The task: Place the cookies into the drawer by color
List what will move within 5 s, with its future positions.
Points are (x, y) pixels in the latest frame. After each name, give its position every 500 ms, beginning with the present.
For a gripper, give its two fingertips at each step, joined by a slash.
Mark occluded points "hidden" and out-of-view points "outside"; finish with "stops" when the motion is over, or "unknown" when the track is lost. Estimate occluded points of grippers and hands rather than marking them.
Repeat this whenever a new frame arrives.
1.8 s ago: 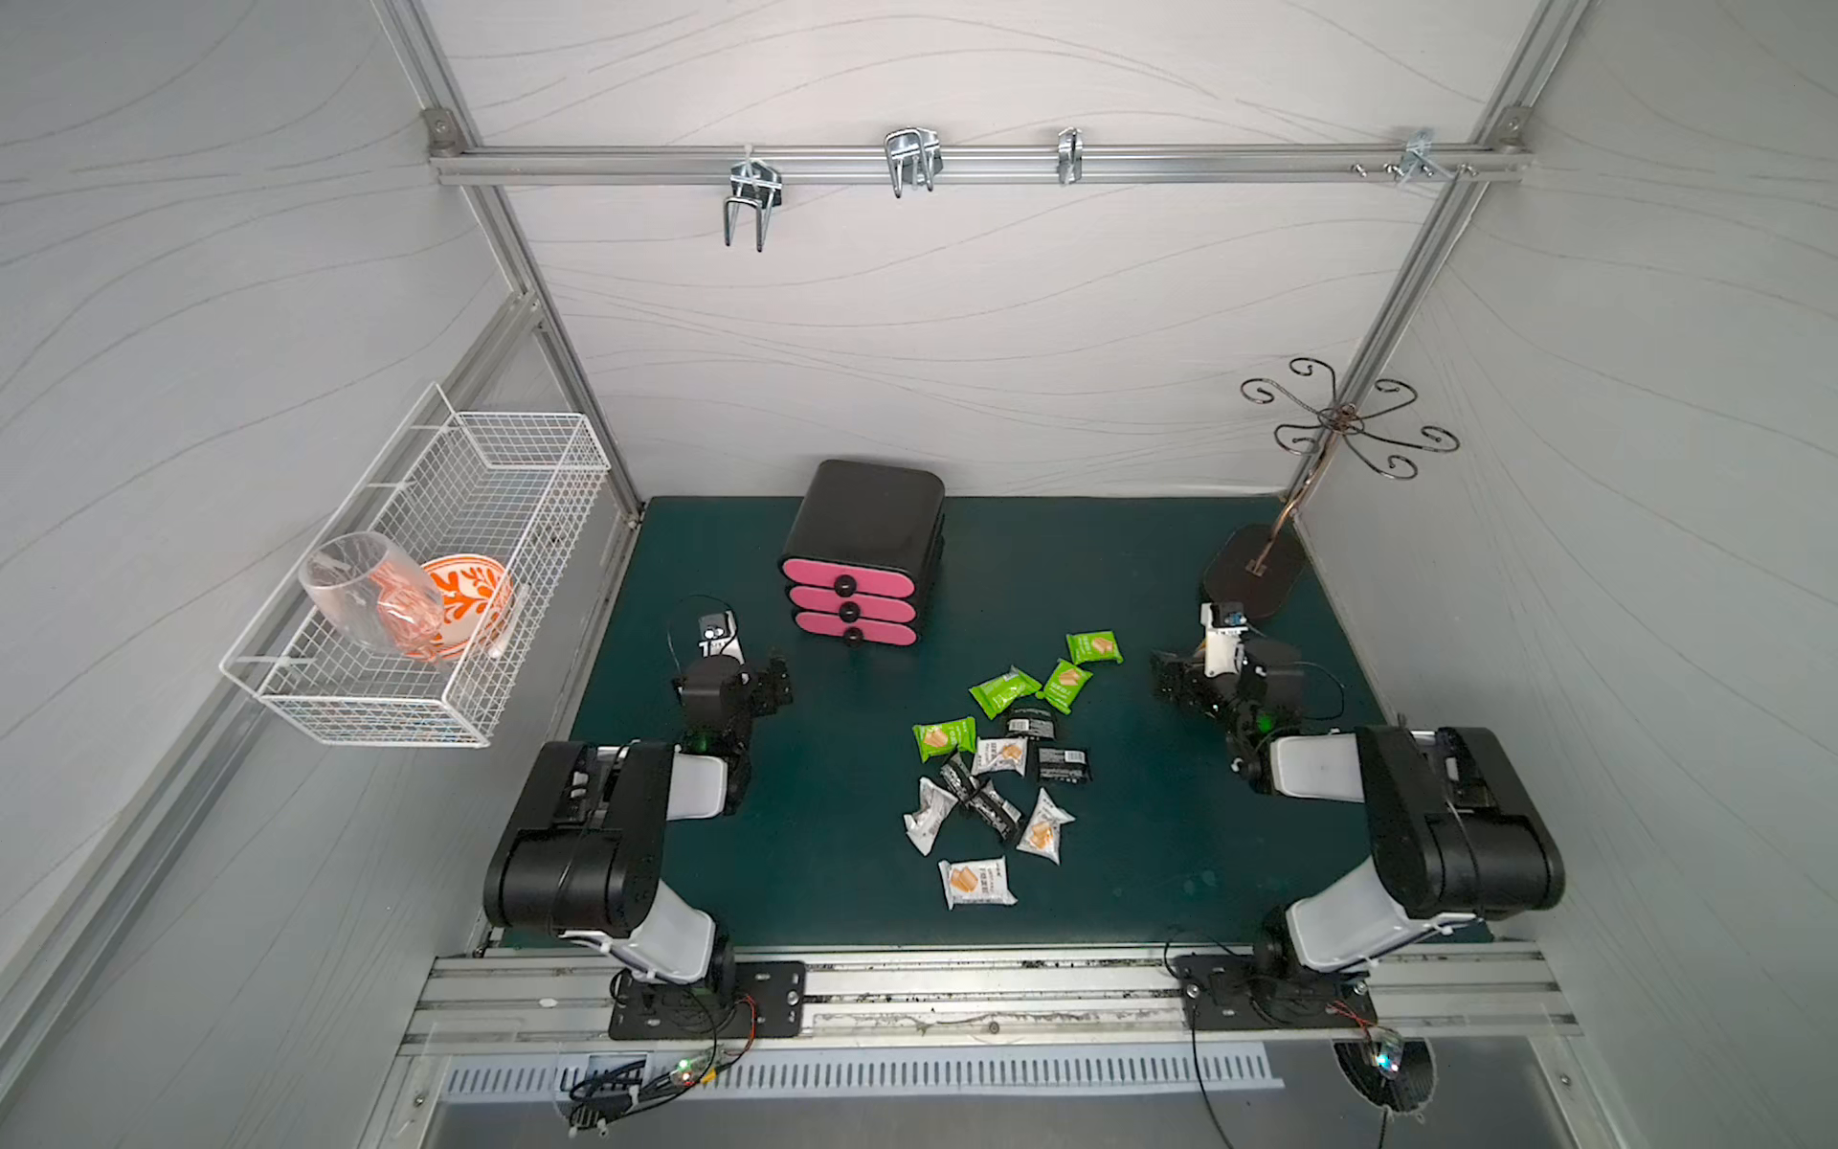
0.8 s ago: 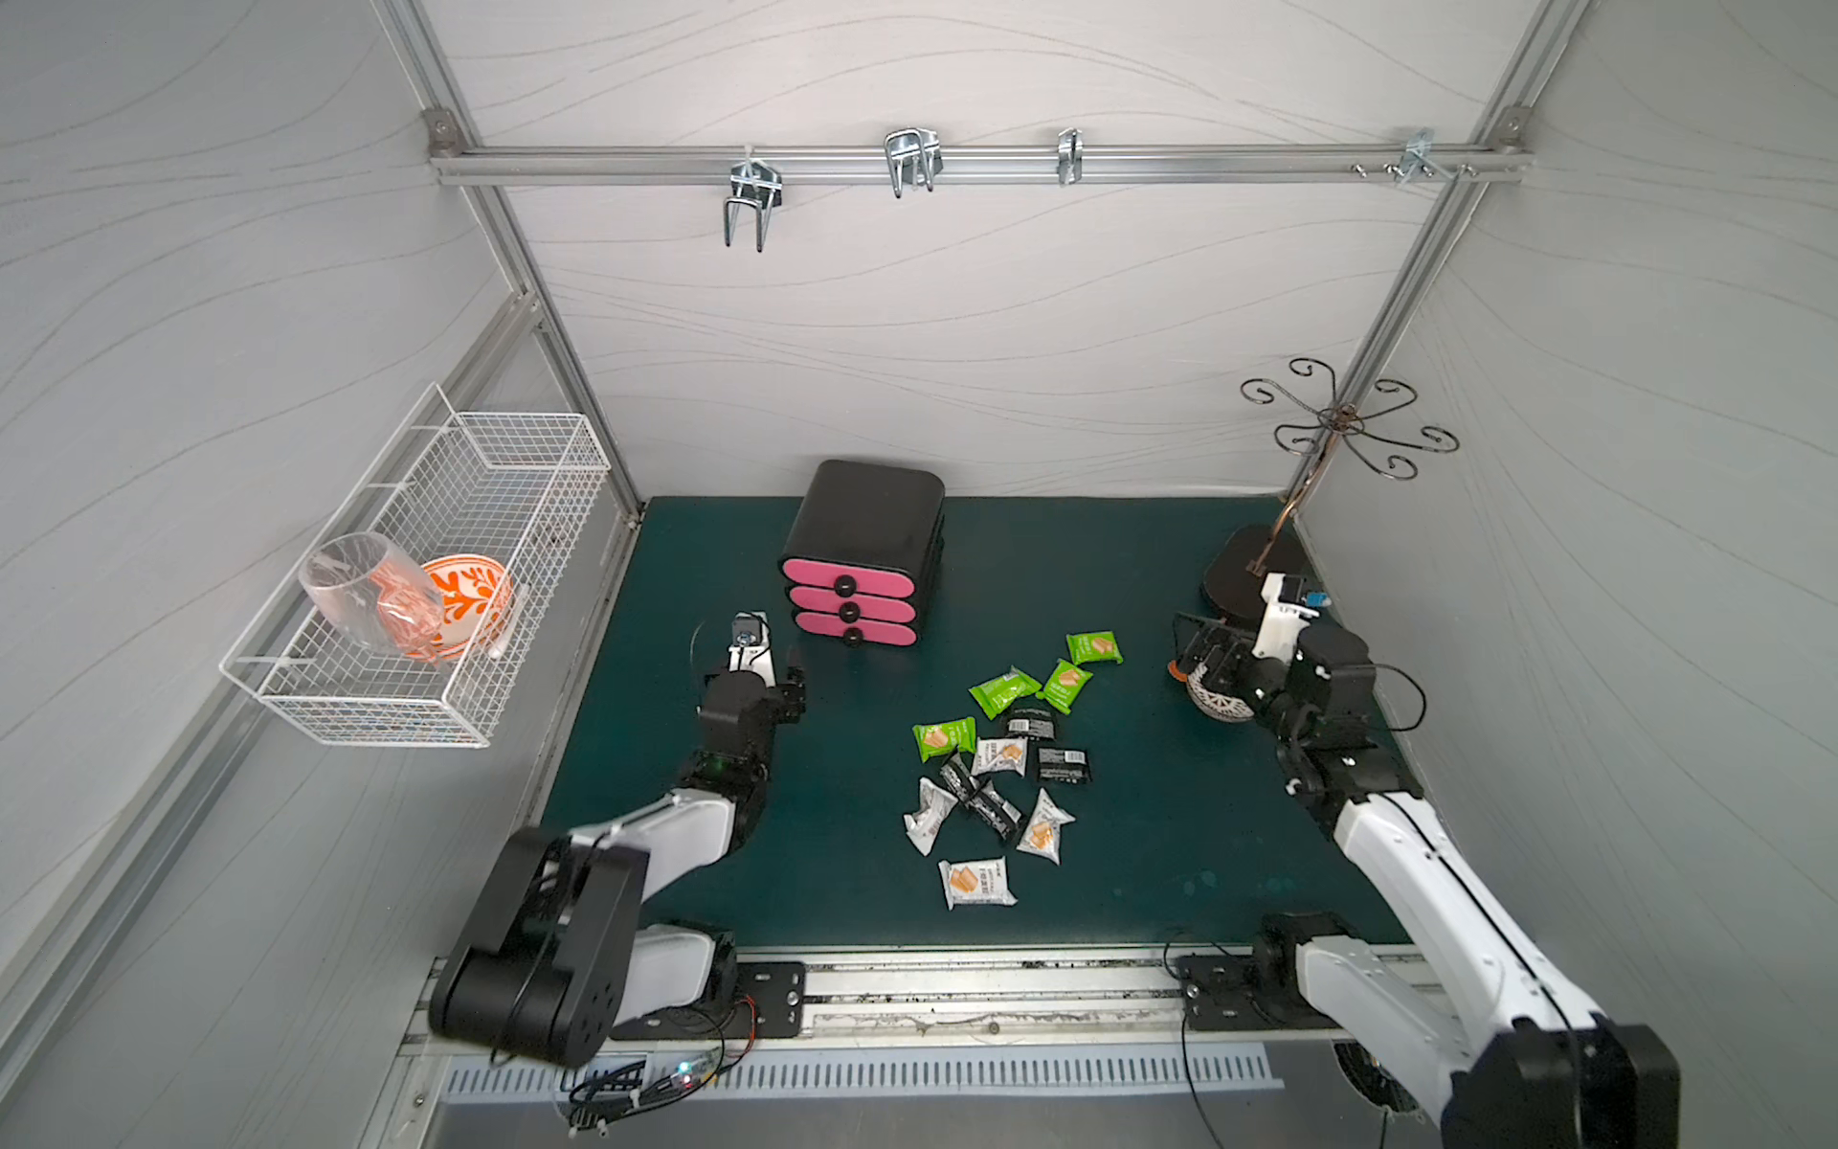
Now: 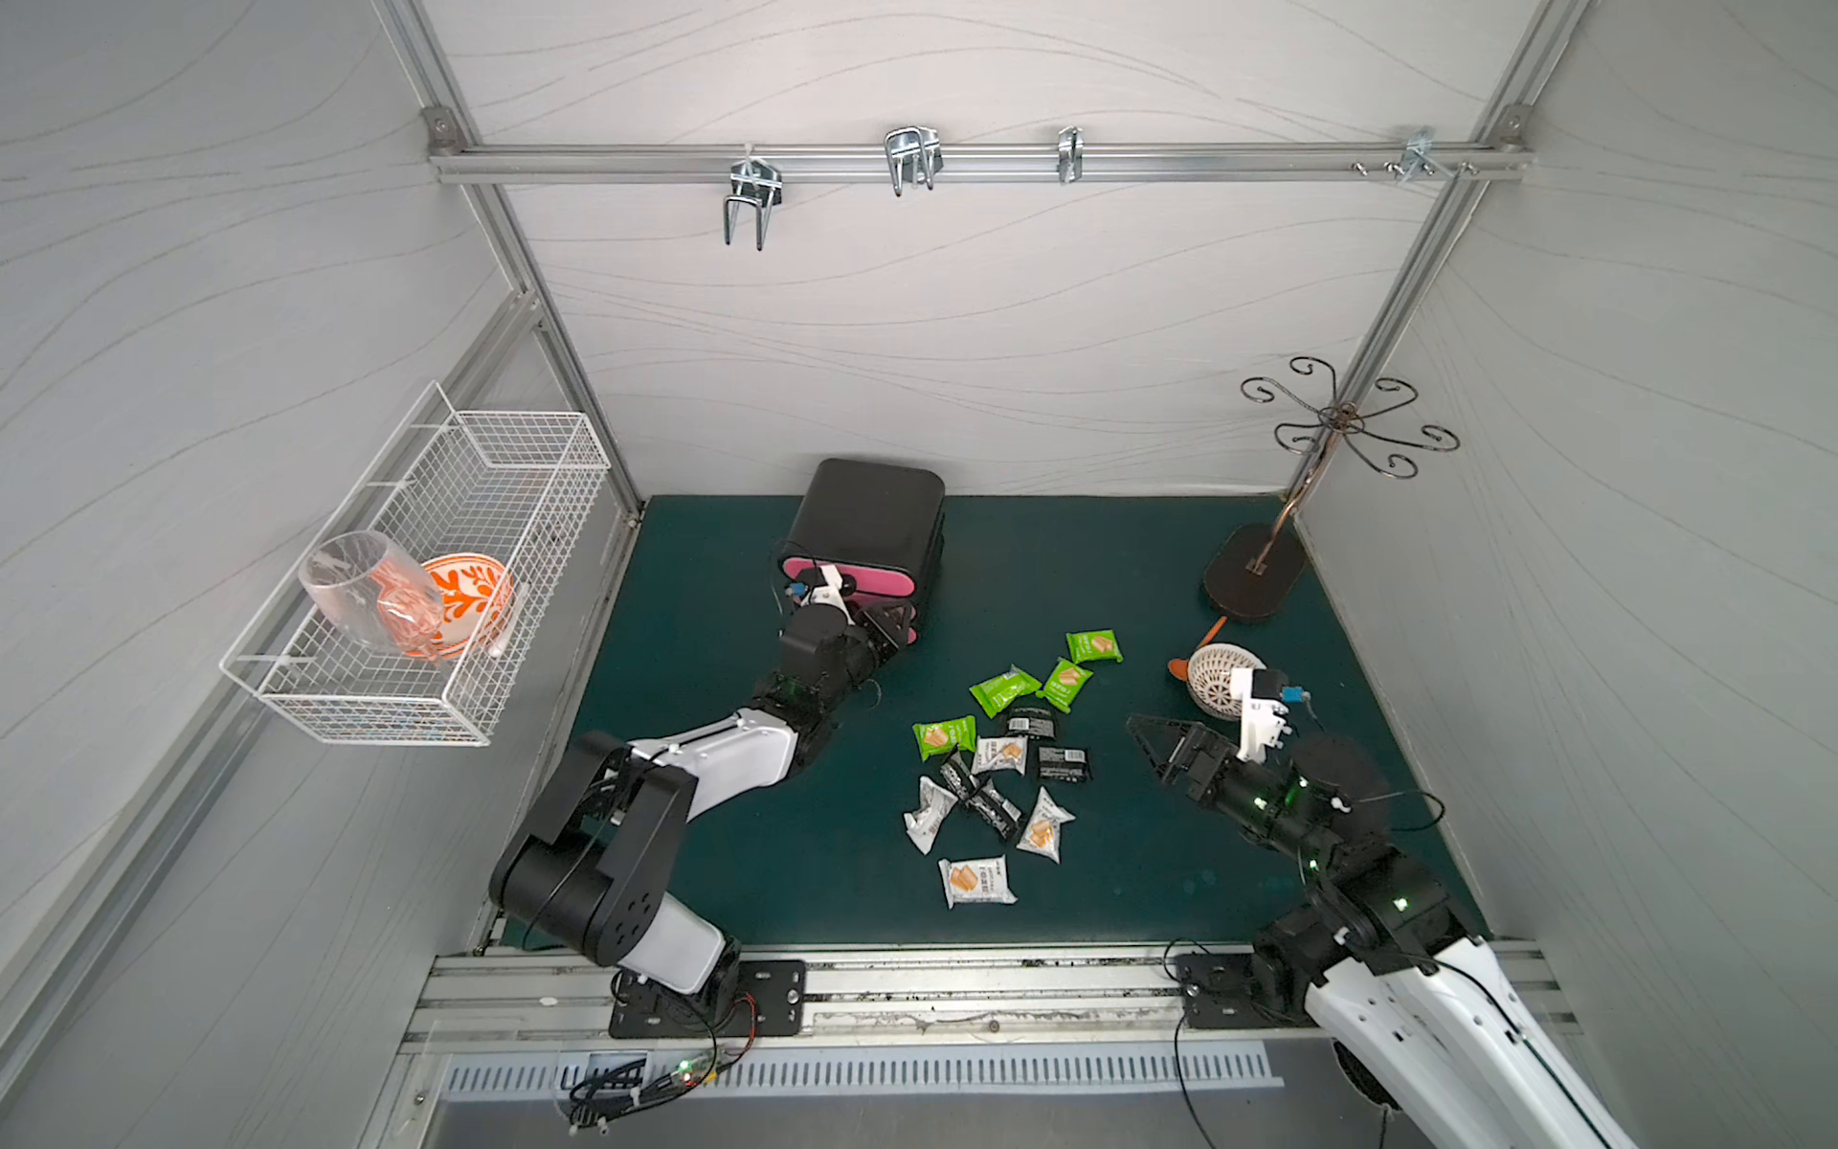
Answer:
left gripper: (887, 612)/(913, 623) (828, 593)/(850, 607) (821, 581)/(840, 597) (838, 577)/(855, 595) (837, 594)/(856, 610) (830, 621)/(851, 635) (826, 638)/(849, 649) (834, 609)/(857, 619) (841, 580)/(864, 589) stops
right gripper: (1149, 764)/(1129, 724) (1149, 764)/(1129, 724) (1149, 764)/(1129, 724) (1152, 764)/(1132, 724) (1162, 772)/(1142, 732) (1176, 785)/(1155, 745) (1186, 794)/(1165, 754) (1183, 786)/(1163, 746) stops

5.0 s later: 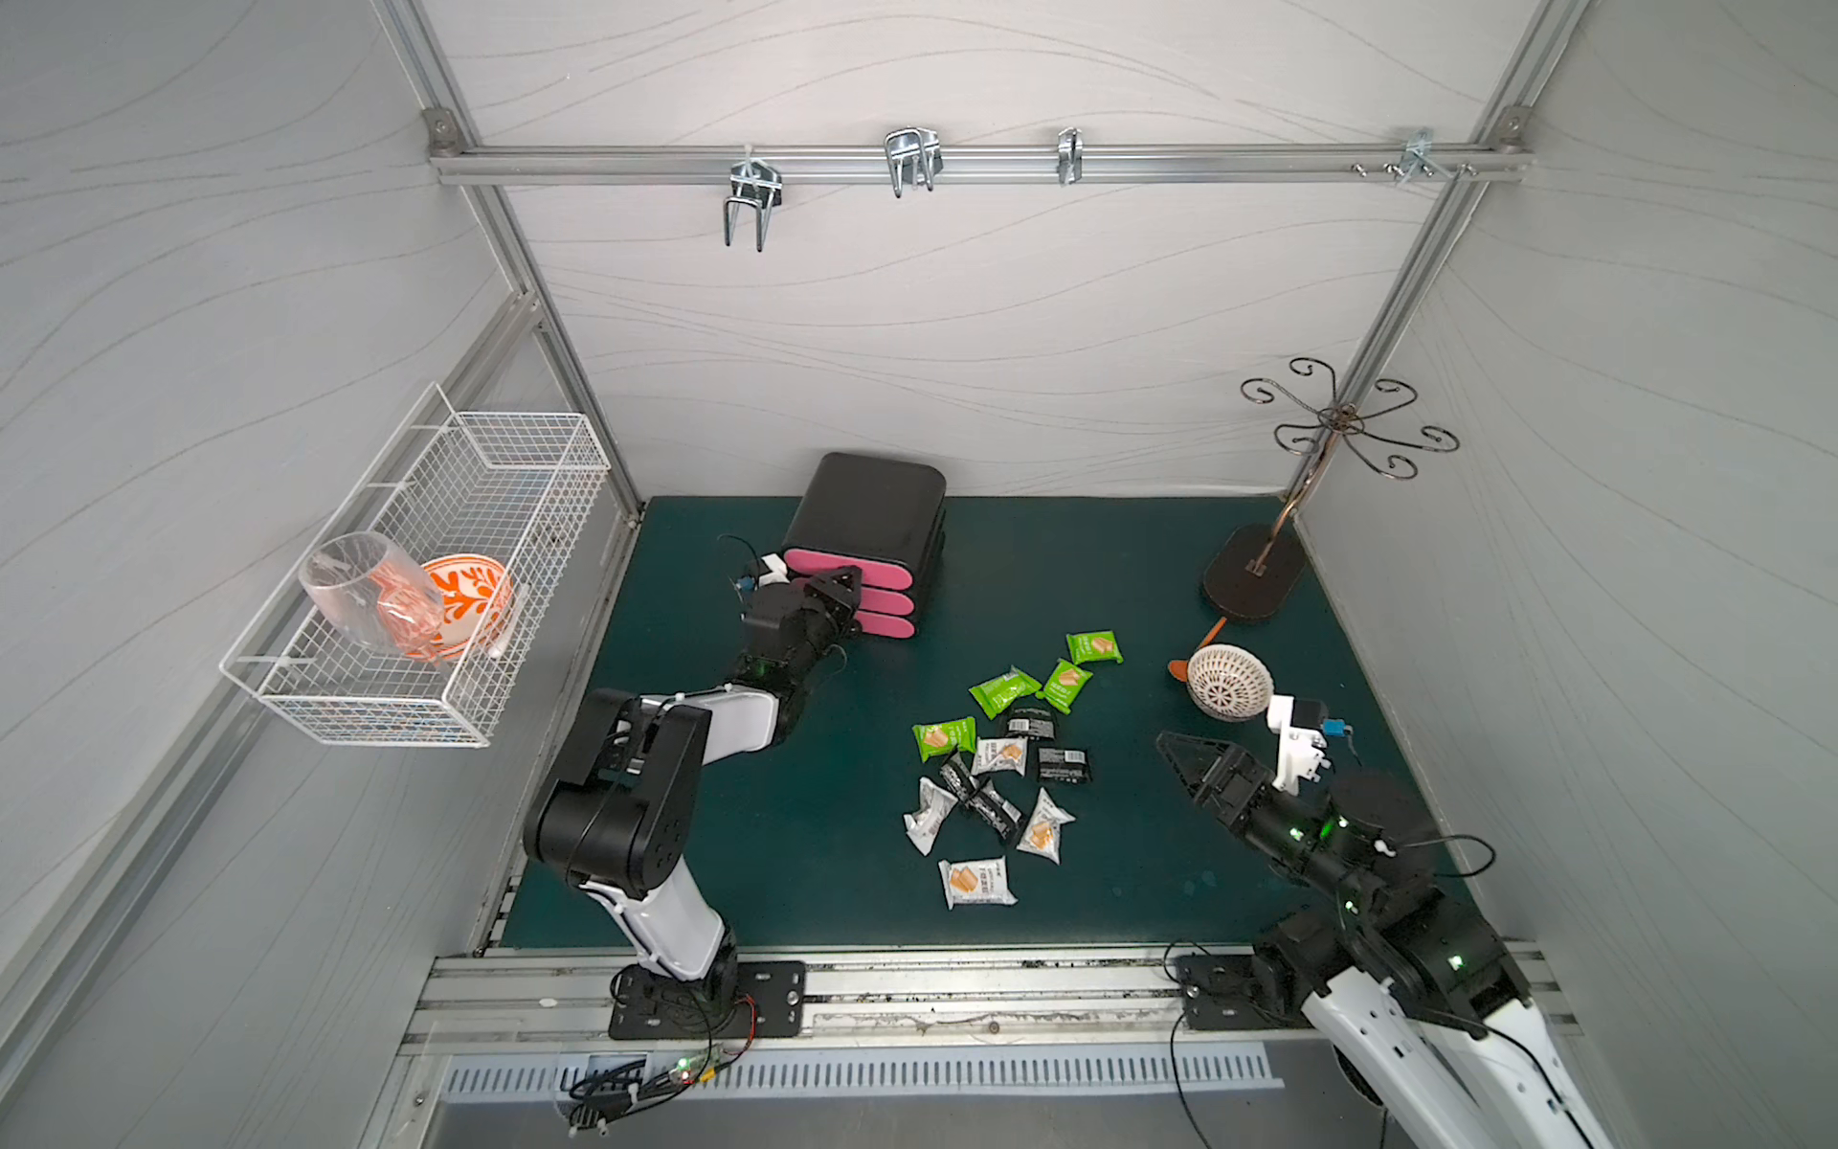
pink top drawer: (859, 540) (851, 563) (844, 585) (838, 604) stops
white cookie packet: (928, 816) (928, 816) (928, 816) (928, 816) hidden hidden hidden hidden hidden (841, 655) (836, 653)
left gripper: (841, 569)/(859, 577) (836, 595)/(855, 604) (831, 622)/(850, 631) (834, 655)/(854, 665) (870, 714)/(890, 728) (906, 772)/(926, 792) (928, 796)/(947, 817) (930, 769)/(945, 785) (897, 710)/(914, 722) (855, 643)/(875, 652) (906, 783)/(933, 774)
right gripper: (1177, 778)/(1157, 738) (1176, 778)/(1156, 738) (1175, 778)/(1155, 738) (1171, 776)/(1151, 736) (1151, 765)/(1134, 725) (1132, 754)/(1116, 713) stops

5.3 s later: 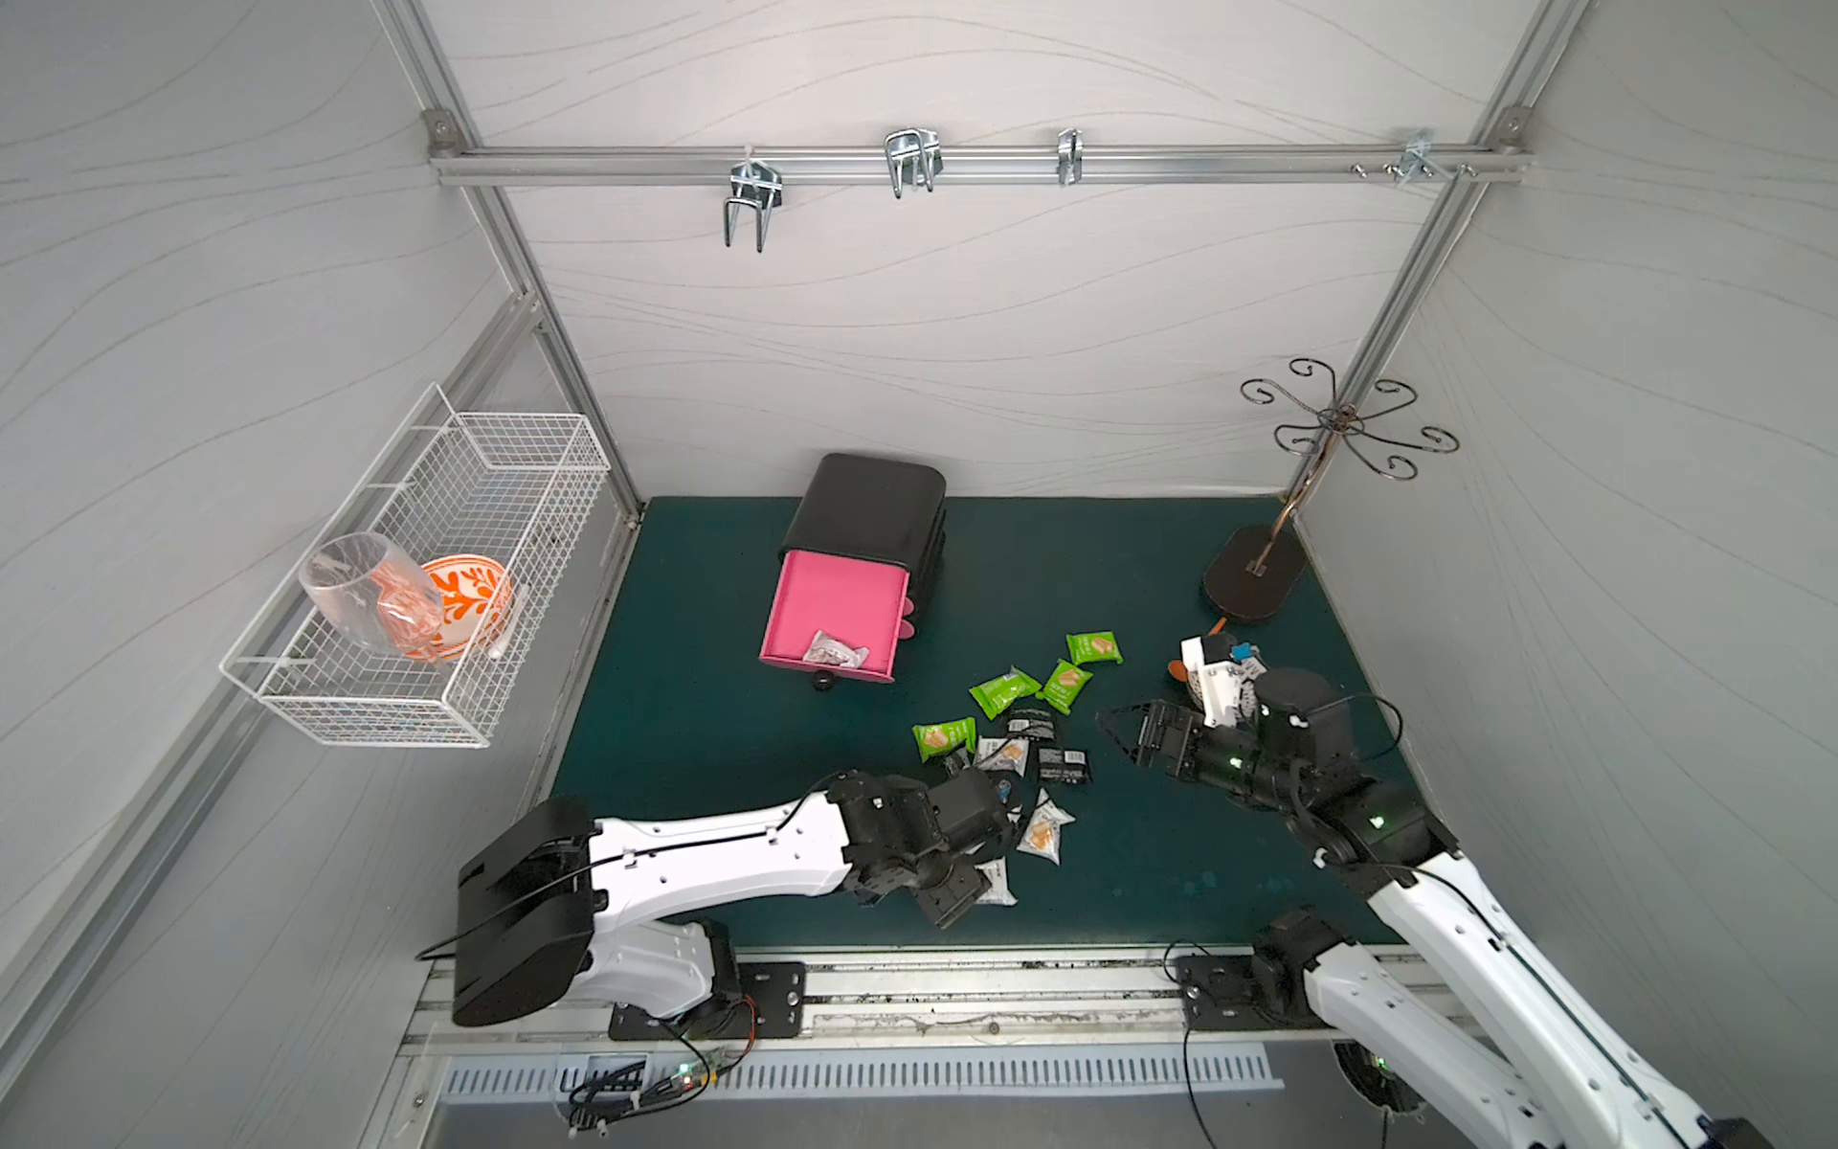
white cookie packet: (976, 882) hidden hidden hidden hidden hidden hidden (873, 620) stops
left gripper: (951, 899)/(982, 876) (971, 919)/(1008, 899) (974, 905)/(997, 890) (962, 801)/(982, 790) (909, 660)/(927, 658) (881, 625)/(909, 627) (915, 678)/(949, 676) (997, 788)/(1033, 776) (1059, 881)/(1100, 859) (1067, 877)/(1100, 860) (1059, 858)/(1080, 846)
right gripper: (1123, 753)/(1108, 710) (1120, 750)/(1106, 707) (1120, 753)/(1106, 710) (1123, 753)/(1108, 710) (1128, 755)/(1113, 712) (1129, 755)/(1114, 712) (1129, 755)/(1114, 712) (1134, 757)/(1119, 714) (1156, 765)/(1141, 722) stops

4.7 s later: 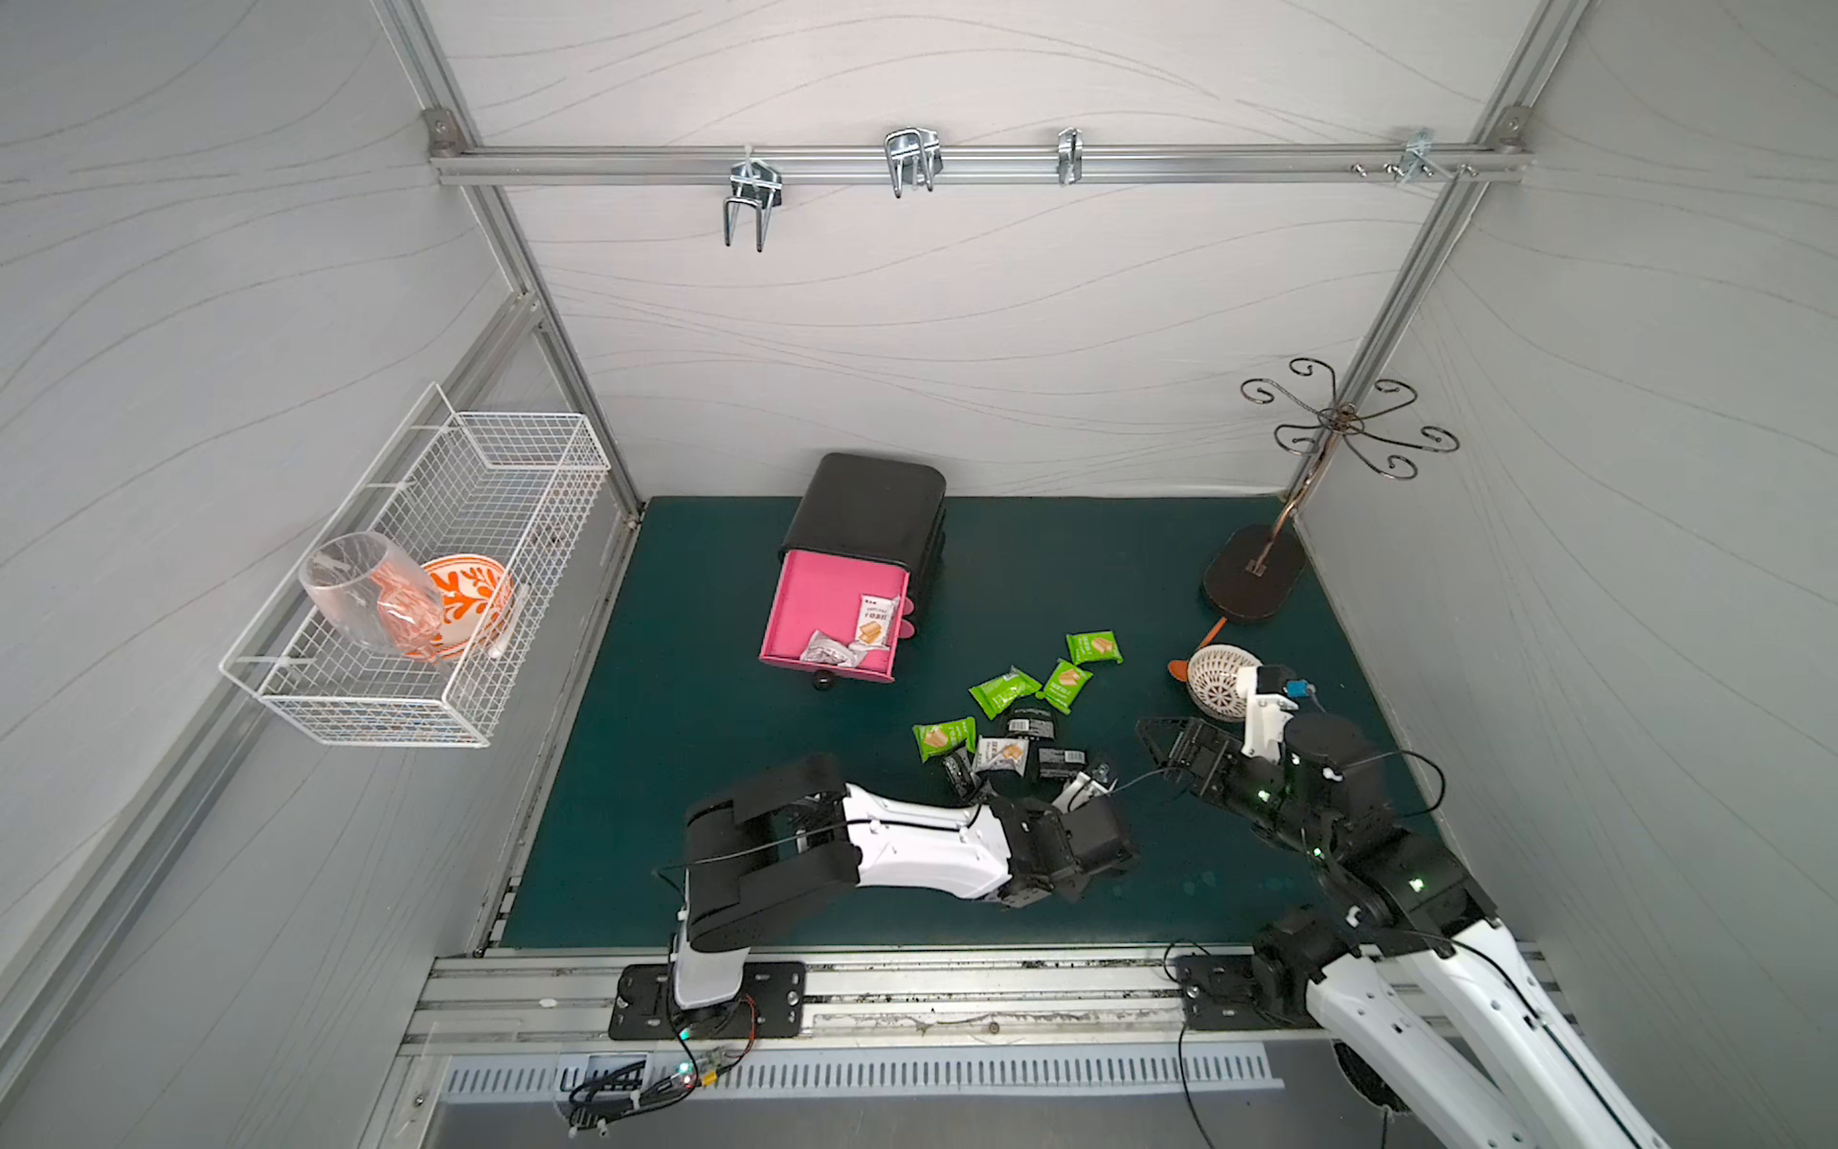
left gripper: (1071, 873)/(1094, 862) (1051, 847)/(1071, 836) (948, 710)/(968, 704) (853, 629)/(870, 629) (838, 632)/(870, 623) (861, 652)/(895, 648) (932, 717)/(966, 704) (1004, 780)/(1036, 758) (1012, 774)/(1034, 758) (1008, 773)/(1028, 758) (943, 673)/(964, 667)

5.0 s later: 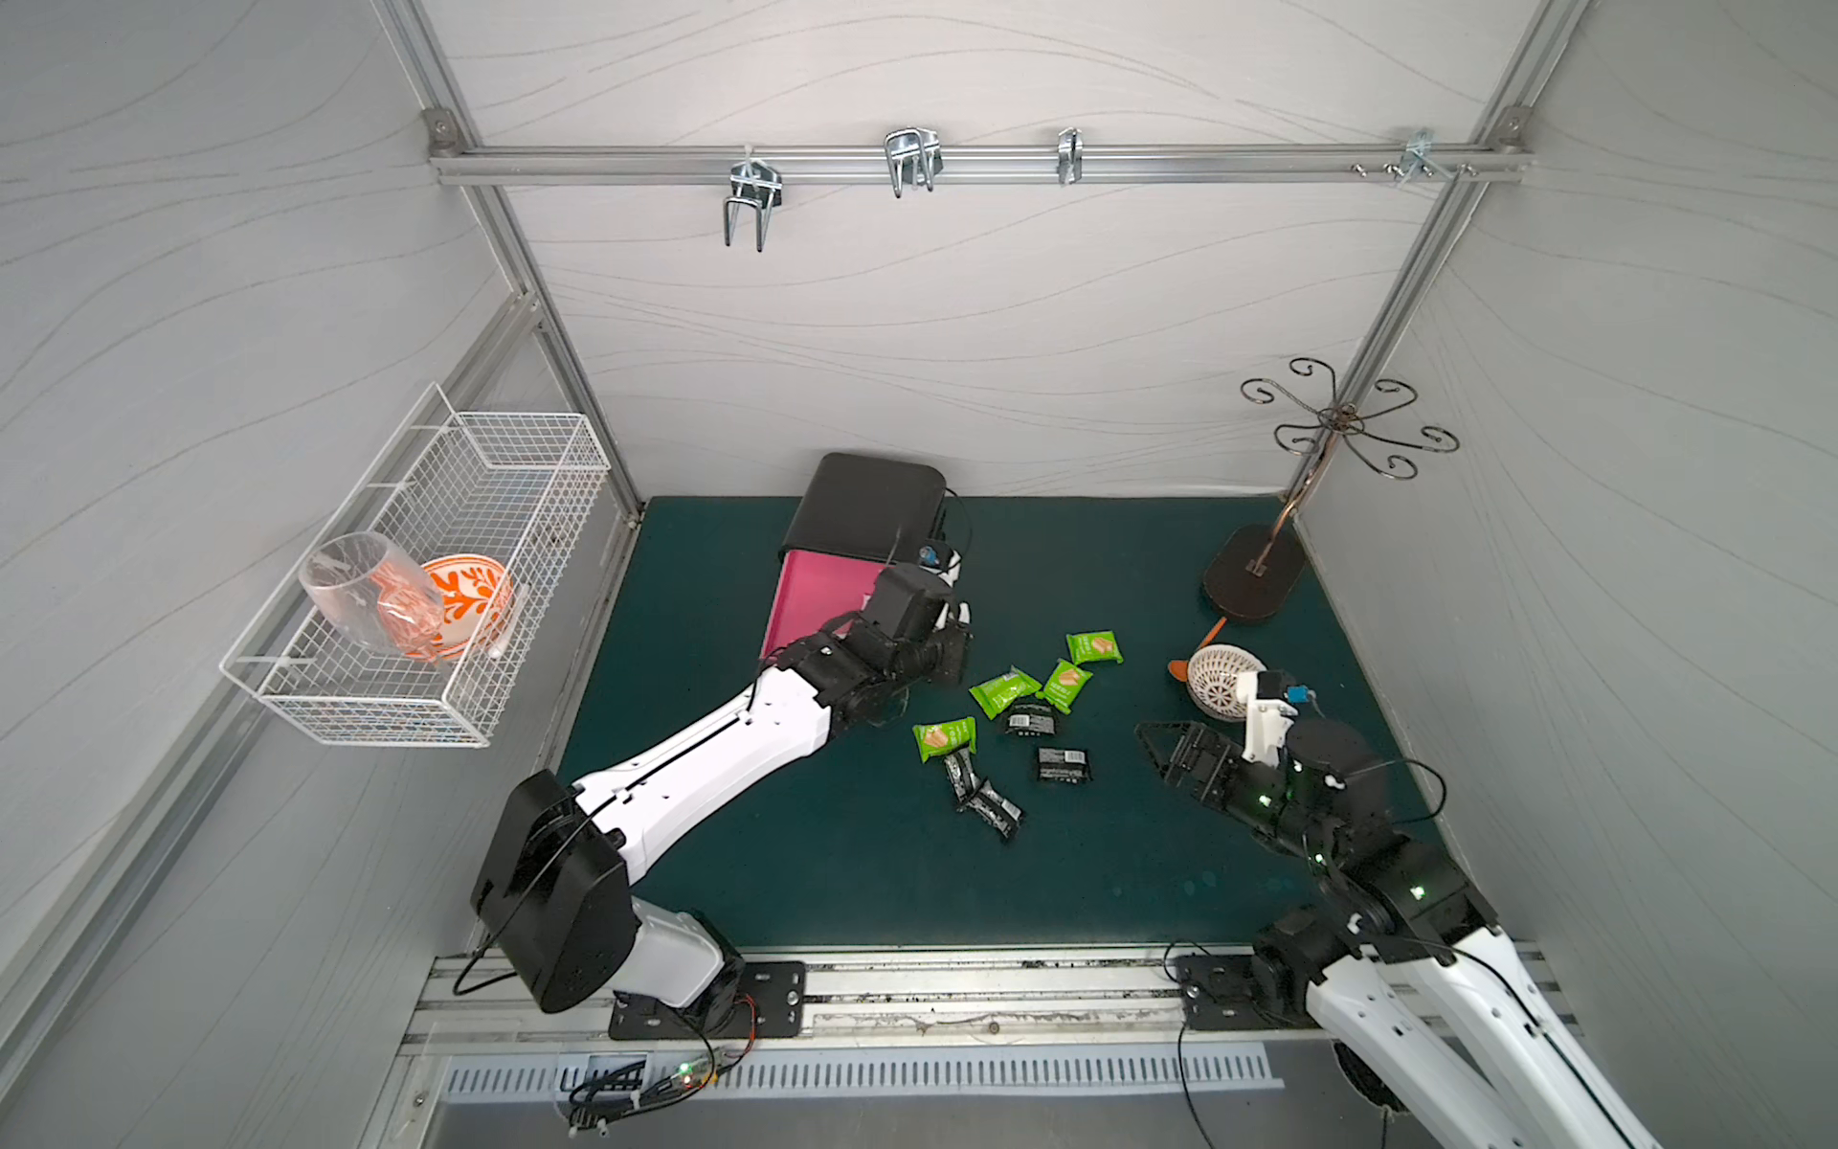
pink top drawer: (836, 618) (836, 618) (836, 618) (836, 618) (836, 616) (838, 606) (841, 593) (845, 578) (849, 563) stops
white cookie packet: hidden (830, 652) (830, 652) (830, 652) (830, 650) (832, 635) (835, 614) (839, 593) (843, 577) hidden (844, 574)
white cookie packet: hidden (873, 620) (873, 620) (873, 620) (875, 619) (877, 609) (880, 596) (882, 582) stops
white cookie packet: hidden (859, 649) (859, 649) (859, 649) (861, 647) (863, 633) (865, 613) (867, 593) (869, 575) stops
white cookie packet: hidden (850, 623) (850, 623) (850, 623) (852, 621) (854, 610) (855, 595) (856, 579) stops
left gripper: (939, 666)/(959, 661) (846, 618)/(866, 614) (821, 618)/(848, 610) (805, 669)/(828, 659) (809, 693)/(827, 682) (816, 677)/(834, 666) (822, 654)/(839, 644) (828, 631)/(845, 621) (833, 616)/(850, 604) (841, 597)/(858, 574) (818, 584)/(838, 563)
right gripper: (1157, 770)/(1143, 727) (1155, 769)/(1141, 726) (1170, 759)/(1153, 716) (1186, 759)/(1167, 716) (1169, 744)/(1153, 703) (1157, 732)/(1142, 691) stops

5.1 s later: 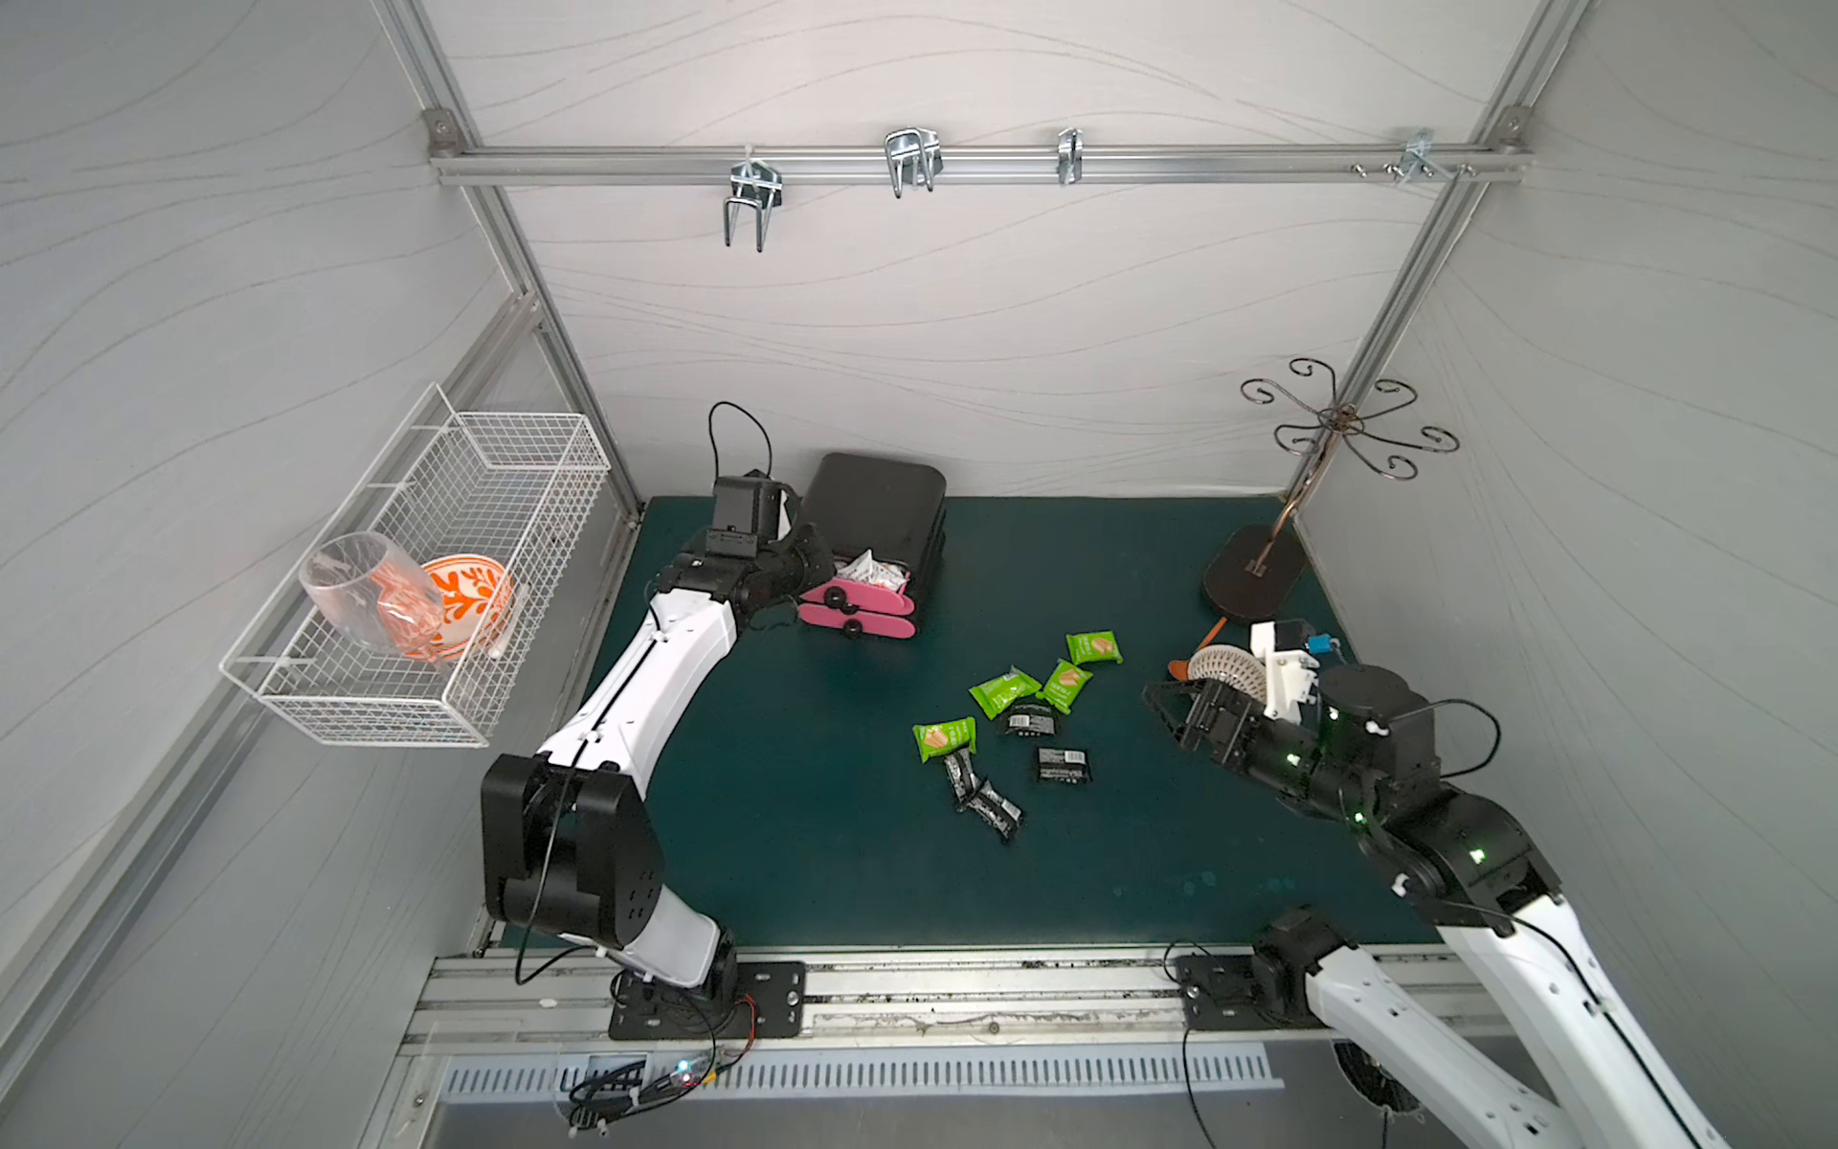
pink top drawer: (850, 560) (850, 560) (848, 572) (845, 586) (842, 591) (841, 592) (838, 595) (838, 597) (841, 591) (847, 577) (856, 546)
white cookie packet: (844, 574) (844, 574) (844, 586) (835, 600) (826, 606) (824, 606) (816, 603) (813, 606) (816, 600) (824, 586) hidden
white cookie packet: (862, 566) (862, 566) (862, 578) (859, 587) (859, 591) (853, 595) (830, 595) (830, 597) (833, 592) (838, 580) hidden
left gripper: (813, 583)/(833, 563) (804, 595)/(824, 574) (799, 599)/(817, 582) (792, 605)/(811, 588) (771, 611)/(789, 591) (761, 615)/(778, 595) (767, 615)/(784, 595) (767, 618)/(784, 597) (811, 646)/(826, 631) (827, 632)/(841, 618) (836, 606)/(850, 592)
right gripper: (1169, 730)/(1154, 689) (1169, 730)/(1154, 689) (1169, 730)/(1154, 689) (1093, 714)/(1081, 678) (950, 666)/(939, 631) (879, 632)/(867, 603) (836, 603)/(824, 583) (876, 595)/(864, 569) (1016, 658)/(996, 622) (1083, 707)/(1063, 669) (1077, 712)/(1057, 675)

